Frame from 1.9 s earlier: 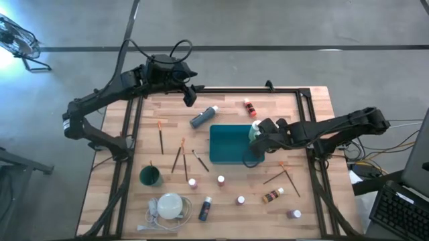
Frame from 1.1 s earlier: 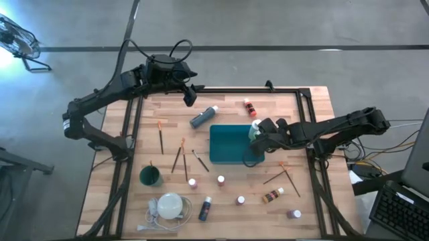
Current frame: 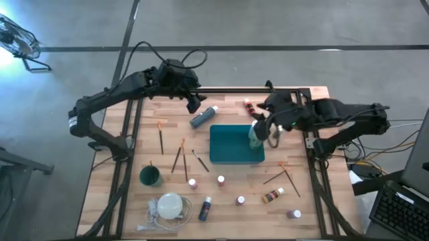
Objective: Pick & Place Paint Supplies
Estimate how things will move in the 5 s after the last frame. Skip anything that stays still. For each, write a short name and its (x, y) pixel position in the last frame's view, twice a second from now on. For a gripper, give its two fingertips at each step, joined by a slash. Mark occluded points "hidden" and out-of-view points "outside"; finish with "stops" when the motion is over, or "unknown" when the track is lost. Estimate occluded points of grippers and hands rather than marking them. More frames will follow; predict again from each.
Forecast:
dark gray paint bottle: (204, 117) (204, 117) (204, 117) (204, 117) (204, 117) (204, 118) (204, 118) (206, 109) (225, 98) (232, 106) (233, 106)
robot's left gripper: (200, 86)/(206, 97) (208, 96)/(213, 107) (212, 96)/(218, 106) (195, 104)/(202, 114) (196, 113)/(202, 122) (197, 117)/(203, 126) (198, 119)/(202, 124) (200, 110)/(204, 115) (224, 104)/(225, 109) (235, 110)/(233, 117) (240, 108)/(238, 116)
robot's right gripper: (251, 113)/(257, 106) (258, 105)/(263, 98) (257, 107)/(264, 99) (258, 106)/(263, 100) (257, 107)/(263, 100) (256, 109)/(262, 103) (256, 110)/(262, 103) (256, 110)/(262, 104) (245, 109)/(250, 101) (243, 99)/(248, 90) (238, 93)/(243, 84)

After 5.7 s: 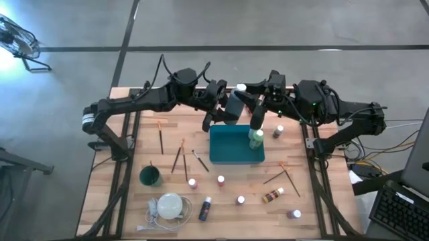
dark gray paint bottle: (235, 104) (238, 111) (246, 125) (255, 142) (258, 146) (259, 149) stops
robot's left gripper: (241, 109)/(238, 117) (238, 109)/(236, 119) (225, 89)/(224, 103) (217, 76)/(218, 88) stops
robot's right gripper: (235, 91)/(238, 86) (237, 93)/(239, 88) (243, 114)/(245, 109) (254, 133)/(258, 129) (257, 142)/(260, 138) (258, 143)/(262, 140) (259, 142)/(262, 139) (258, 142)/(261, 139) (256, 143)/(260, 140) (254, 145)/(260, 140) (260, 131)/(266, 125)

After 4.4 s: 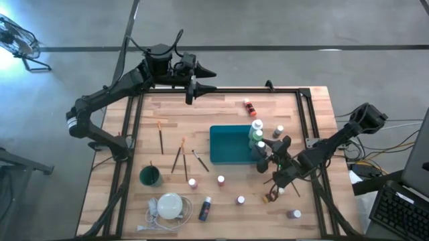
robot's right gripper: (255, 145)/(261, 140) (255, 137)/(260, 131) (281, 108)/(287, 102) (287, 99)/(292, 95) (281, 89)/(286, 86) (260, 83)/(265, 82) (252, 87)/(258, 85) (246, 96)/(252, 93) (246, 100)/(253, 97) (247, 107)/(257, 103) (245, 109)/(255, 105)

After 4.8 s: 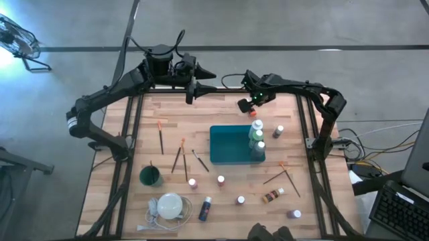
red paint bottle: (250, 108) (250, 108) (250, 108) (250, 108) (251, 103) (257, 89) (264, 89) (259, 97) (248, 102) (242, 105) (240, 106)
robot's left gripper: (215, 76)/(216, 89) (215, 76)/(216, 89) (215, 76)/(216, 89) (215, 77)/(216, 89) (215, 78)/(216, 87) (215, 81)/(216, 90) (226, 75)/(223, 85) (231, 76)/(227, 87) (233, 80)/(228, 92) (240, 87)/(235, 99) (245, 90)/(239, 102)
robot's right gripper: (246, 108)/(257, 104) (244, 111)/(253, 108) (246, 114)/(253, 112) (248, 113)/(251, 112) (248, 110)/(251, 109) (252, 95)/(255, 94) (261, 93)/(263, 90) (253, 104)/(255, 100) (242, 108)/(243, 104) (236, 112)/(237, 108) (234, 114)/(235, 110)

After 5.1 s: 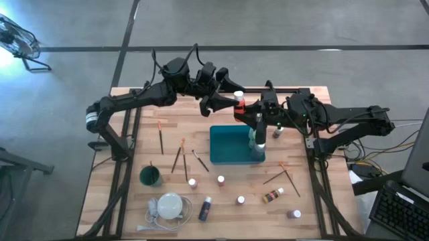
red paint bottle: (239, 106) (239, 107) (239, 107) (239, 106) (239, 106) (240, 105) (240, 104) (240, 105) (237, 110) (232, 119) (230, 124)
robot's left gripper: (245, 90)/(239, 102) (243, 92)/(240, 99) (244, 92)/(241, 98) (244, 93)/(241, 101) (244, 99)/(240, 107) (245, 103)/(240, 111) (246, 104)/(241, 114) (246, 104)/(243, 112) (245, 107)/(242, 112) (234, 122)/(232, 126) (234, 124)/(233, 128)
robot's right gripper: (234, 114)/(235, 110) (234, 115)/(235, 111) (234, 115)/(235, 111) (234, 115)/(235, 111) (234, 113)/(235, 108) (234, 112)/(235, 108) (234, 111)/(235, 107) (234, 112)/(235, 107) (236, 115)/(237, 107) (261, 113)/(262, 105) (248, 115)/(251, 107)

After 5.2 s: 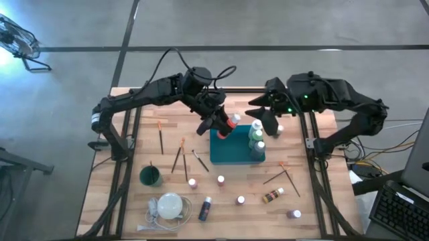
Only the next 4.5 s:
red paint bottle: (229, 127) (226, 130) (226, 130) (227, 130) (227, 129) (227, 129) (230, 127) (235, 124) (241, 114) (242, 114)
robot's left gripper: (232, 127)/(231, 131) (230, 130)/(228, 135) (230, 130)/(228, 135) (230, 130)/(228, 135) (230, 130)/(228, 135) (230, 130)/(228, 135) (230, 130)/(228, 135) (229, 125)/(226, 134) (218, 103)/(214, 116) (217, 99)/(214, 112)
robot's right gripper: (246, 113)/(248, 105) (236, 125)/(238, 115) (232, 129)/(234, 119) (232, 127)/(234, 121) (232, 127)/(233, 121) (231, 125)/(232, 121) (231, 129)/(232, 125) (236, 126)/(237, 122) (244, 110)/(245, 106) (241, 114)/(242, 110)

